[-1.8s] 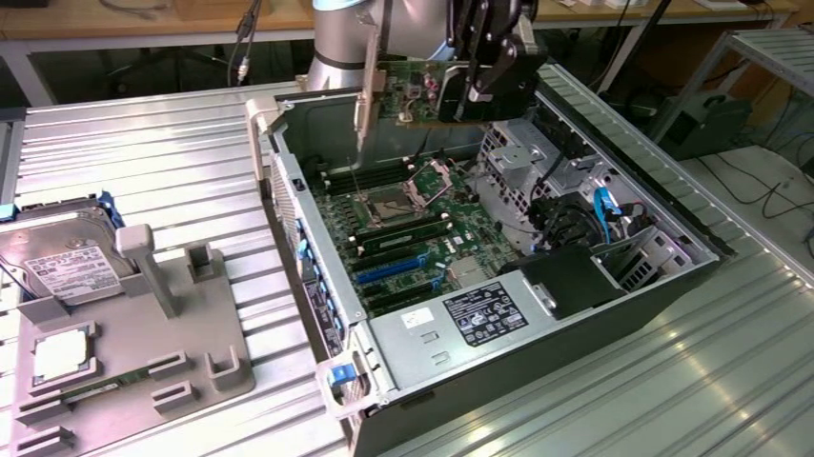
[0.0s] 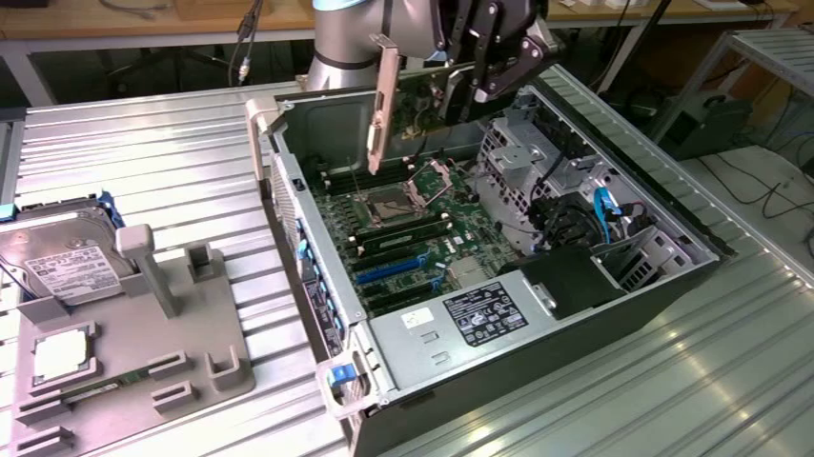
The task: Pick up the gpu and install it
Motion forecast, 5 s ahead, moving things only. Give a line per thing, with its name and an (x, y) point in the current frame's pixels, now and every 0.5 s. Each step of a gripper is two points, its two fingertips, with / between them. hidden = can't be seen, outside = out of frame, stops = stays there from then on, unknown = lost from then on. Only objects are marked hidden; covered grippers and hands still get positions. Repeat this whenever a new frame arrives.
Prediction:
green graphics card with black fan: (453, 96) (454, 98) (451, 99) (449, 100) (448, 103) (445, 111) (442, 119) (439, 128) (437, 136) (435, 144) (434, 151)
gripper: (455, 103)/(467, 115) (454, 104)/(468, 115) (455, 105)/(467, 117) (455, 108)/(466, 120) (456, 112)/(466, 124) (454, 119)/(464, 131) (452, 127)/(461, 139) (450, 135)/(459, 147) (449, 142)/(458, 154) (447, 149)/(456, 161) (445, 155)/(454, 167)

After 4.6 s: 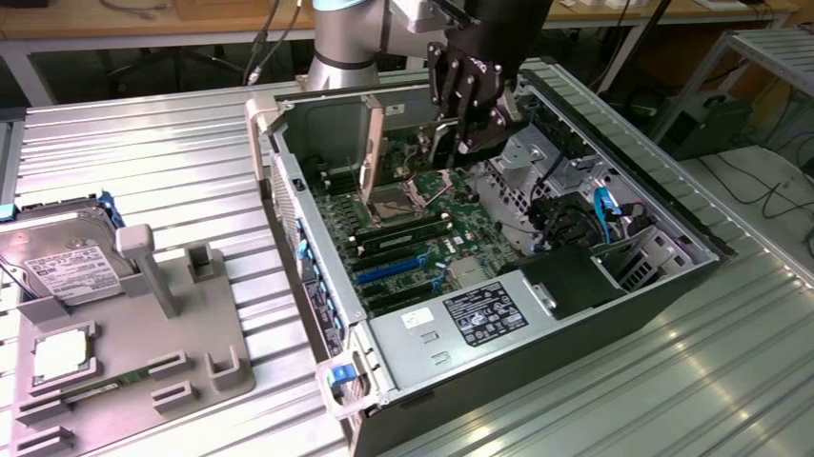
green graphics card with black fan: (435, 146) (433, 152) (431, 159) (429, 166) (426, 174) (424, 181) (422, 185) (419, 190) (416, 195) (414, 200) (411, 206)
gripper: (446, 151)/(455, 162) (445, 156)/(453, 167) (443, 162)/(451, 174) (441, 169)/(449, 180) (438, 178)/(446, 189) (437, 184)/(445, 195) (436, 189)/(443, 200) (432, 194)/(440, 205) (429, 200)/(436, 211) (427, 203)/(435, 215) (423, 207)/(430, 218)

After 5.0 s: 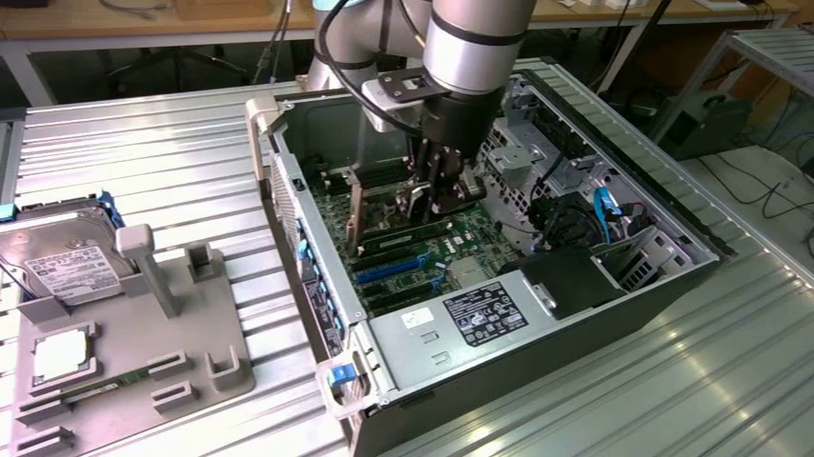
green graphics card with black fan: (411, 206) (408, 210) (406, 215) (403, 220) (401, 225) (400, 228) (398, 232) (396, 234) (393, 237) stops
gripper: (423, 207)/(430, 218) (421, 213)/(428, 224) (415, 219)/(421, 230) (412, 223)/(419, 235) (412, 227)/(419, 239) (411, 230)/(418, 241) (410, 234)/(417, 246) (407, 237)/(413, 249) (404, 240)/(411, 251) stops

